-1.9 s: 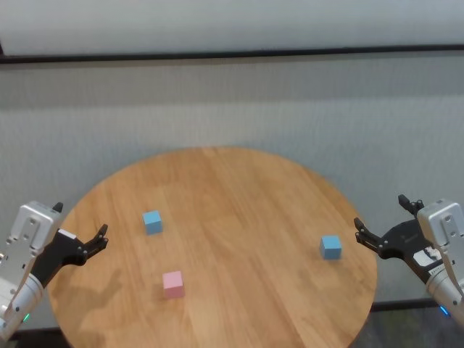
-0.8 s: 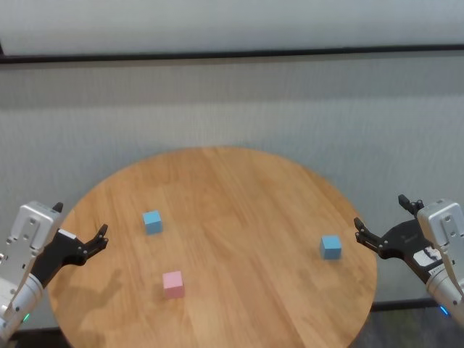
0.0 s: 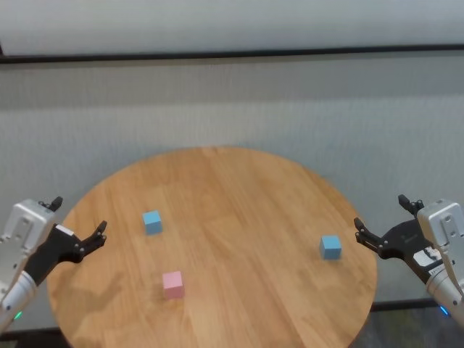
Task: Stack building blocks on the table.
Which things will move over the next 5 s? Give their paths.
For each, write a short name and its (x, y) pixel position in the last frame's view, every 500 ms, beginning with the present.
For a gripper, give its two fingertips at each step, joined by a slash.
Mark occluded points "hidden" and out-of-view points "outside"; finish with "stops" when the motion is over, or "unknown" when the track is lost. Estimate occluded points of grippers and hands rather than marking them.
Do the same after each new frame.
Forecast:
robot's left gripper: (61, 196)/(102, 221) (78, 208)/(115, 238) (120, 226)/(150, 260) (145, 238)/(173, 271) (151, 243)/(177, 274) (158, 248)/(184, 278) (163, 252)/(188, 282) (167, 255)/(191, 286) (170, 258)/(194, 290) stops

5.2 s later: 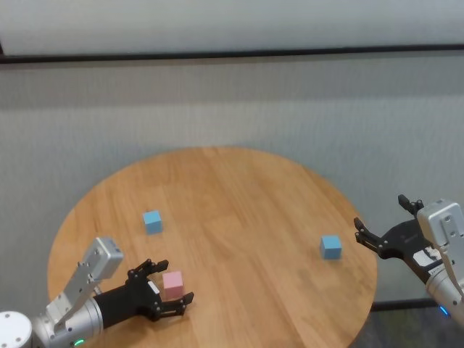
pink cube: (173, 284) (173, 284) (171, 286) (178, 273) (186, 256) (202, 245) (220, 250) (231, 262) (231, 264) (227, 261) (223, 258)
robot's left gripper: (170, 260)/(194, 290) (172, 264)/(192, 290) (176, 269)/(189, 286) (179, 261)/(188, 273) (193, 239)/(202, 252) (211, 231)/(220, 243) (228, 237)/(237, 250) (238, 248)/(247, 261) (237, 248)/(247, 262) (219, 228)/(236, 250) (165, 198)/(191, 227)

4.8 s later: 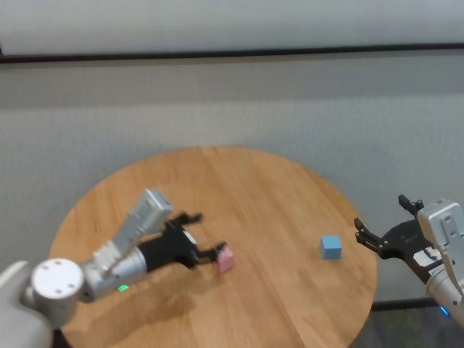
robot's left gripper: (190, 208)/(212, 235) (139, 196)/(167, 227) (127, 206)/(155, 237) stops
robot's right gripper: (357, 219)/(397, 199) (357, 219)/(397, 199) (356, 217)/(395, 197) (352, 213)/(390, 196) (335, 225)/(372, 210) (326, 233)/(362, 220) (323, 239)/(358, 226) (315, 245)/(350, 232) (312, 250)/(347, 237) (311, 253)/(345, 240) (307, 250)/(341, 235)

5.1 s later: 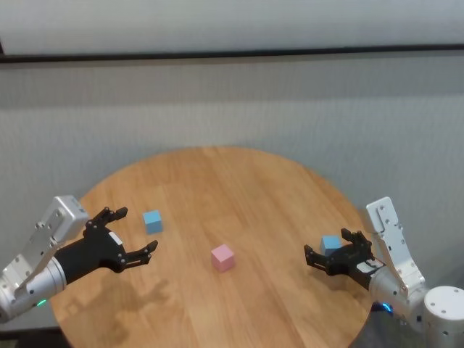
blue cube: (331, 247) (331, 247) (331, 247) (331, 247) (331, 247) (329, 245) (327, 241) (318, 215) (266, 203) (236, 213) (226, 231)
robot's right gripper: (306, 249)/(340, 234) (304, 249)/(338, 234) (305, 251)/(339, 237) (305, 253)/(339, 238) (307, 251)/(336, 239) (313, 249)/(331, 241) (315, 239)/(328, 234) (297, 212)/(310, 205) (250, 203)/(261, 195) (220, 217)/(231, 208) (212, 234)/(223, 225)

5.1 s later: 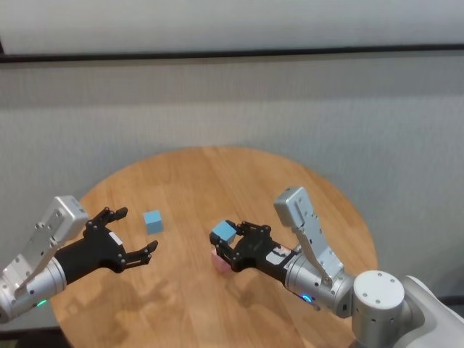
blue cube: (224, 234) (226, 242) (224, 242) (225, 246) (225, 248) (226, 245) (226, 245) (224, 244) (222, 244) (222, 248) (223, 249)
robot's right gripper: (212, 236)/(223, 227) (213, 244)/(224, 234) (211, 244)/(222, 235) (212, 247)/(223, 238) (212, 249)/(223, 240) (213, 246)/(224, 238) (213, 246)/(224, 237) (211, 245)/(222, 237) (209, 246)/(221, 237) (207, 248)/(225, 235) (208, 238)/(235, 218)

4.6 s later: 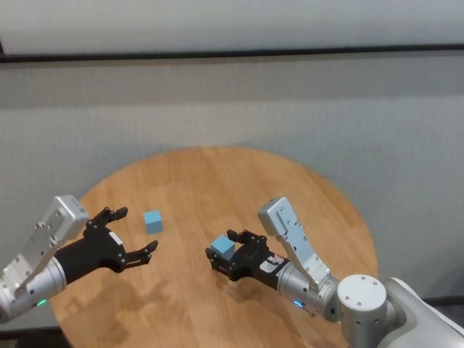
robot's left gripper: (127, 204)/(156, 236) (127, 204)/(156, 236) (127, 204)/(156, 236) (126, 204)/(154, 235) (124, 199)/(152, 228) (132, 189)/(159, 217) (135, 190)/(162, 216) (136, 196)/(162, 222) stops
robot's right gripper: (207, 248)/(226, 233) (211, 233)/(239, 213) (233, 216)/(265, 195) (245, 218)/(277, 197) (245, 219)/(277, 198) (244, 218)/(276, 197) (244, 218)/(276, 197) (248, 216)/(280, 195) (254, 214)/(287, 194) stops

